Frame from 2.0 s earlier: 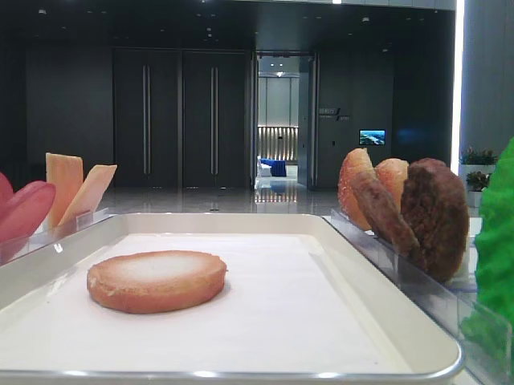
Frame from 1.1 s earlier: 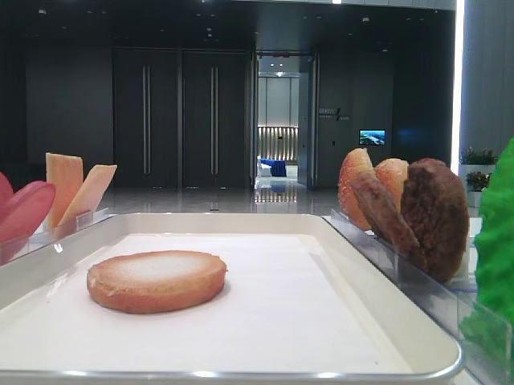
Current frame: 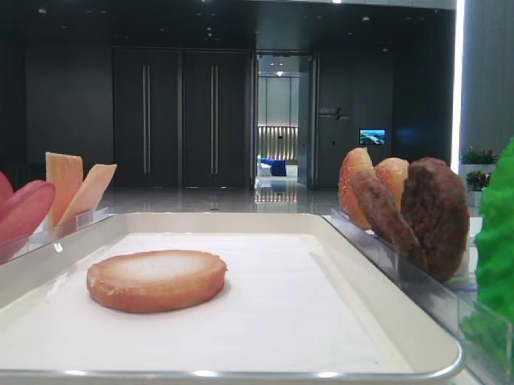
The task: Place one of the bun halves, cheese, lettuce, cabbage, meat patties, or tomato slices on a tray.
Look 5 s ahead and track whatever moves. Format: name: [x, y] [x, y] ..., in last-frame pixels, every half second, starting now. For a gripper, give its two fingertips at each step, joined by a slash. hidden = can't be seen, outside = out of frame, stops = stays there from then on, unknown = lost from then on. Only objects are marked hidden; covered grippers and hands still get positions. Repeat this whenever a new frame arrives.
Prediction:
green lettuce leaf: [504, 239] [504, 239] [504, 239] [504, 239] [504, 239] [504, 239] [504, 239] [506, 240] [444, 182] [347, 91] [271, 86]
robot's right gripper: outside outside outside [508, 59]/outside [509, 69]/outside [512, 69]/outside outside outside outside outside outside

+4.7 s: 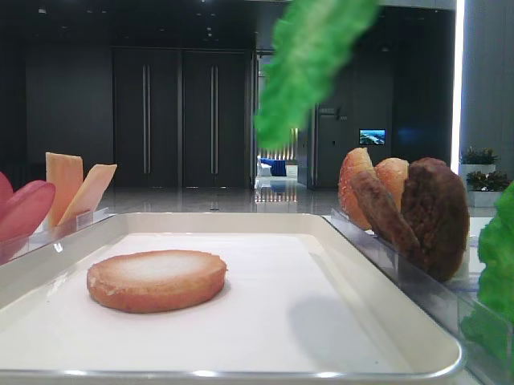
green lettuce leaf: [312, 58] [248, 101] [184, 145] [137, 181] [108, 173] [109, 172] [110, 200] [120, 244] [128, 266] stops
robot's right gripper: outside outside [157, 65]/[160, 68] [134, 95]/[138, 98] [116, 86]/[119, 89] [117, 84]/[121, 87] [111, 119]/[114, 122] [151, 116]/[195, 147] [180, 35]/[234, 84] [307, 47]/[360, 68] outside

